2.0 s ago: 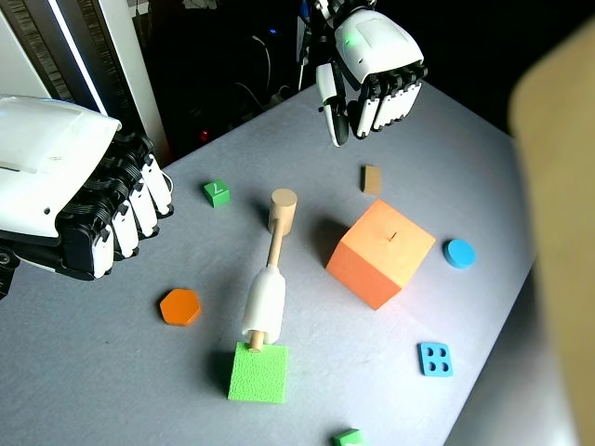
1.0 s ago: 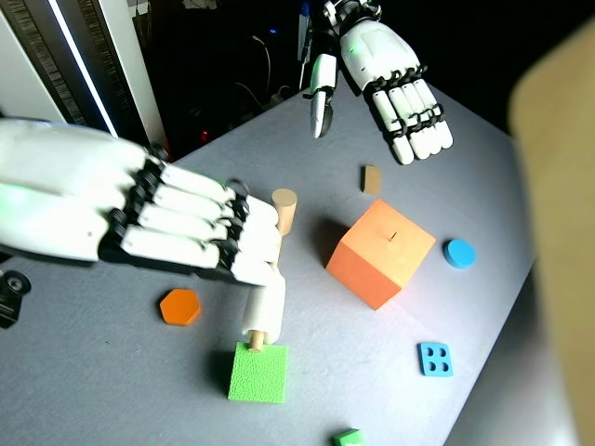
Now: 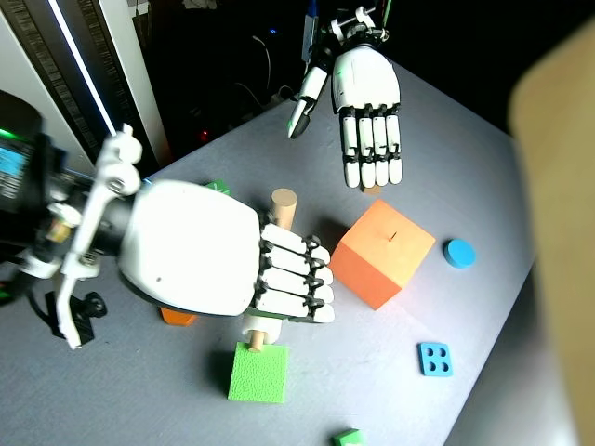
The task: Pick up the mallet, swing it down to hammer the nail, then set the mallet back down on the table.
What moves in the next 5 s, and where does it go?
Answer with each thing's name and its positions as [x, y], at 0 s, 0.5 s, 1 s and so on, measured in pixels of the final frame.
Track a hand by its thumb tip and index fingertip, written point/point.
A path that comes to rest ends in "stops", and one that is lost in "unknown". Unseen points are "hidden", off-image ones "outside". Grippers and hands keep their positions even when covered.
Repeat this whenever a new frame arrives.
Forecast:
wooden mallet with white grip: [270, 273] [270, 273] [270, 273] [270, 273] [270, 273] [270, 273] [270, 273] [275, 275] [265, 270] [252, 263] [267, 265]
left robot hand: [244, 243] [258, 262] [255, 272] [251, 278] [249, 283] [248, 286] [247, 287] [259, 283] [256, 273] [247, 263] [258, 258]
right robot hand: [292, 137]/[352, 185] [295, 149]/[355, 199] [299, 159]/[360, 210] [301, 164]/[362, 213] [300, 166]/[362, 216] stops

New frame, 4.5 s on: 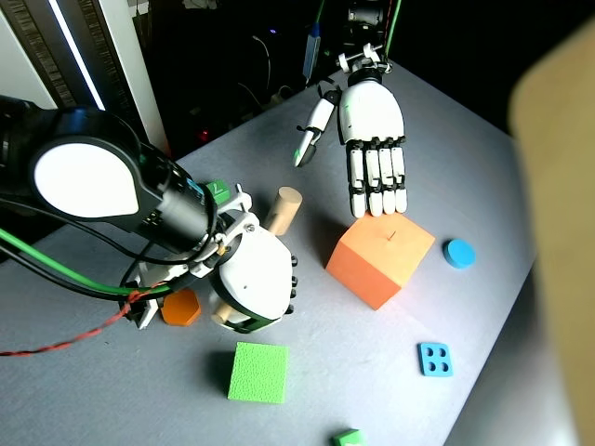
wooden mallet with white grip: [252, 263] [267, 265] [281, 268] [305, 267] [343, 262] [363, 247] [377, 247] [373, 263] [319, 288] [270, 273] [262, 254]
left robot hand: [247, 263] [258, 258] [268, 252] [291, 250] [333, 253] [344, 232] [360, 230] [358, 246] [311, 278] [265, 264] [258, 247]

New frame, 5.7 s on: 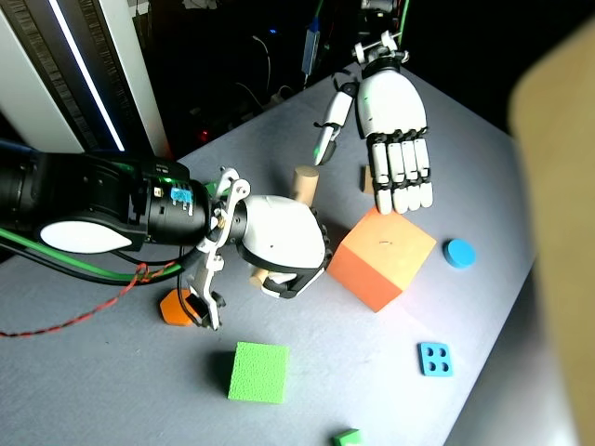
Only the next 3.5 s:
wooden mallet with white grip: [283, 234] [284, 237] [278, 241] [277, 250] [276, 259] stops
left robot hand: [276, 232] [276, 235] [265, 234] [248, 237] [230, 240] [178, 243] [157, 226] [156, 222]
right robot hand: [318, 164]/[385, 213] [314, 156]/[380, 209] [319, 151]/[390, 205] [314, 150]/[383, 206] [309, 149]/[376, 206] [305, 149]/[365, 206] [305, 151]/[353, 187] [307, 157]/[335, 169]

